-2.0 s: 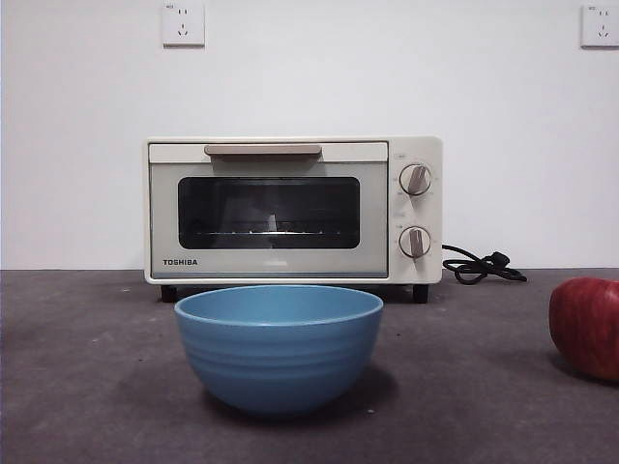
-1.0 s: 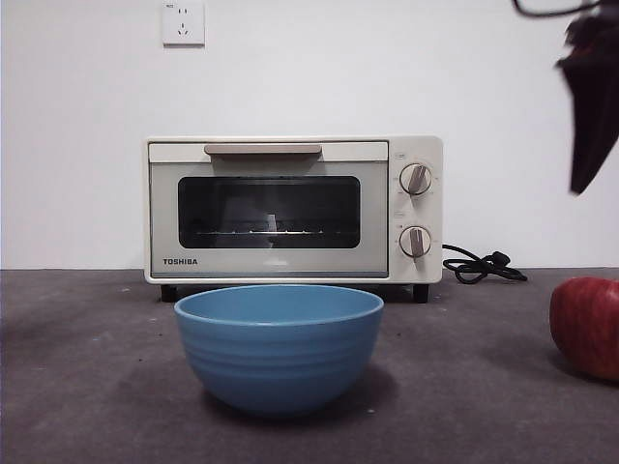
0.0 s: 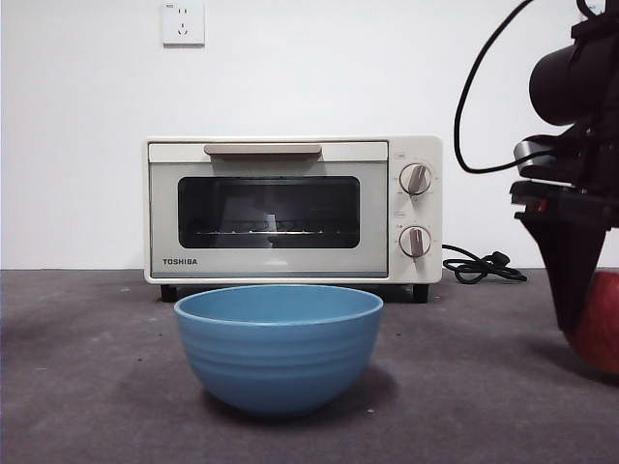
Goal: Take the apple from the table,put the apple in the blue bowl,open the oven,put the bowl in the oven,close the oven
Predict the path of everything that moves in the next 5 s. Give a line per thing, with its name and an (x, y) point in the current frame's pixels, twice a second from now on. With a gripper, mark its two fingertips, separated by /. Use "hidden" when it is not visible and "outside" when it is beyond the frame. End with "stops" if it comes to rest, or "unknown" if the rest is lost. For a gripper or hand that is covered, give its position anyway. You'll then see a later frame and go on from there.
red apple: (612, 323) (400, 140) (278, 208) (289, 288) (287, 314) (278, 329) stops
cream oven door with window: (269, 210) (269, 210) (269, 210) (269, 210) (269, 210) (269, 210) (269, 210) (269, 210) (268, 210) (265, 216) (262, 235)
left black gripper: outside outside outside outside outside (4, 157)/(13, 150) (150, 122)/(156, 118) (233, 120)/(238, 116) (243, 148)/(248, 144) (228, 169)/(234, 165) (202, 216)/(210, 211)
right black gripper: (568, 333)/(617, 343) (345, 140)/(440, 149) (213, 211)/(331, 216) (226, 301)/(341, 292) (220, 286)/(349, 286) (226, 222)/(354, 240) (424, 79)/(544, 29) outside outside outside outside

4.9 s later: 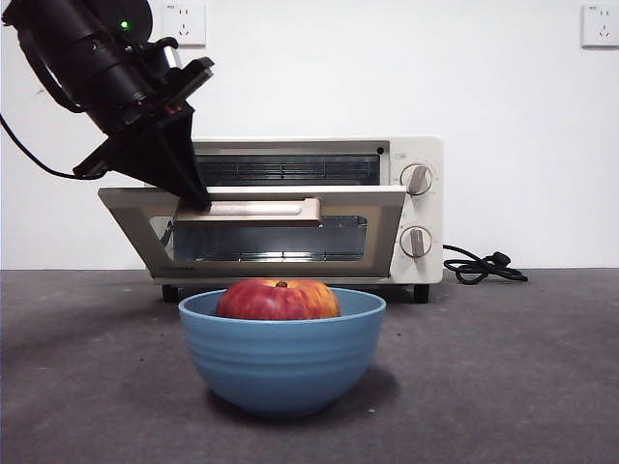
red apple: (277, 331) (277, 331) (277, 331) (277, 331) (277, 331) (282, 330) (288, 304) (279, 157) (294, 179) (314, 195) (319, 204)
blue bowl: (280, 350) (280, 350) (280, 350) (280, 350) (281, 350) (289, 349) (295, 321) (280, 166) (293, 189) (312, 204) (317, 212)
cream oven door with window: (262, 233) (259, 255) (258, 287) stops
left black gripper: (202, 210)/(210, 205) (202, 255)/(210, 249) (180, 233)/(189, 227) (109, 62)/(122, 56) outside outside outside outside outside outside outside
right black gripper: outside outside outside (415, 173)/(453, 195) (356, 286)/(453, 320) (374, 324)/(398, 333) (375, 302)/(387, 304) (337, 157)/(341, 167) (341, 184)/(346, 189) (354, 201)/(360, 207) (351, 201)/(371, 215)

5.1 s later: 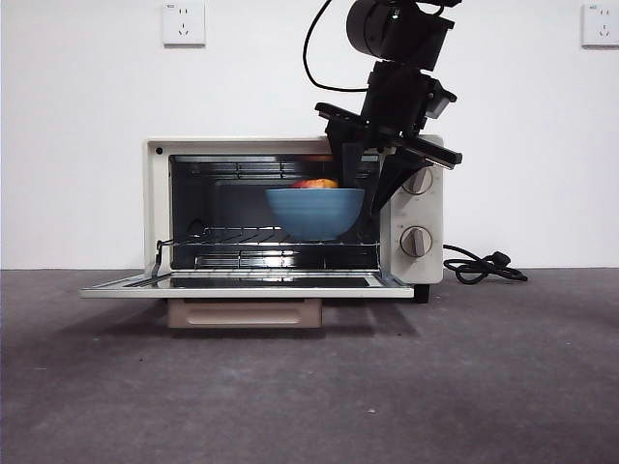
red apple: (316, 205) (316, 205) (316, 205) (316, 205) (316, 205) (316, 205) (316, 205) (316, 205) (316, 203) (317, 196) (317, 189)
blue bowl: (314, 213) (314, 213) (314, 213) (314, 213) (314, 213) (314, 213) (314, 213) (314, 213) (314, 211) (315, 204) (315, 198)
cream oven door with window: (258, 287) (258, 287) (258, 287) (258, 287) (258, 287) (258, 287) (258, 287) (258, 287) (258, 282) (259, 260) (263, 227)
left black gripper: outside outside outside (13, 115)/(26, 109) (50, 252)/(60, 244) (59, 312)/(68, 305) (75, 323)/(82, 316) (84, 321)/(90, 317) (90, 311)/(94, 306) (109, 282)/(113, 278) (133, 222)/(137, 219)
right black gripper: (346, 196)/(373, 215) (344, 136)/(375, 152) (381, 52)/(415, 59) outside outside outside outside outside outside outside outside

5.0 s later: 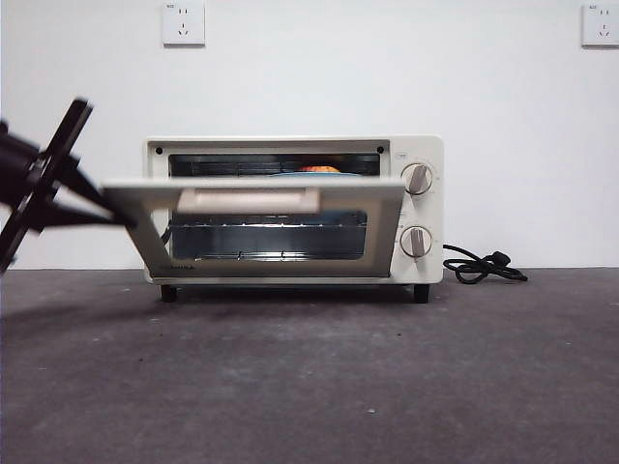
cream oven door with window: (263, 228) (269, 210) stops
left black gripper: (132, 226)/(136, 223) (157, 129)/(160, 126) (147, 92)/(151, 88) (65, 44)/(71, 39) outside outside outside outside outside outside outside

